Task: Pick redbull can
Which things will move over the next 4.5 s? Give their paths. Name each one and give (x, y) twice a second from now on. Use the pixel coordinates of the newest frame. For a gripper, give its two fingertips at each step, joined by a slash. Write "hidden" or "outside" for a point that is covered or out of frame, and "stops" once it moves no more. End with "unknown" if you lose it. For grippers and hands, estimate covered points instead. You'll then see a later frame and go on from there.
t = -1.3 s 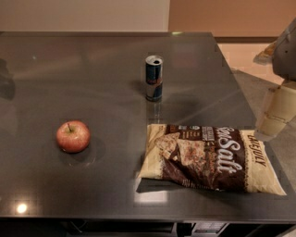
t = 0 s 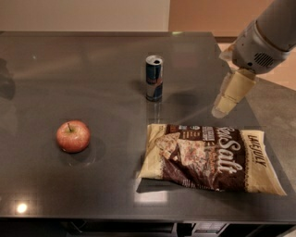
blue and silver Red Bull can: (154, 79) (154, 79) (154, 79) (154, 79) (154, 79) (154, 78) (154, 78) (153, 75) (152, 67) (150, 61)
robot gripper: (217, 114)/(222, 56) (195, 110)/(202, 58) (176, 103)/(185, 57) (165, 94)/(176, 53) (155, 87)/(169, 48) (155, 84)/(164, 57) (155, 81)/(159, 66) (154, 76)/(158, 62) (153, 68)/(156, 53) (152, 62)/(155, 46)

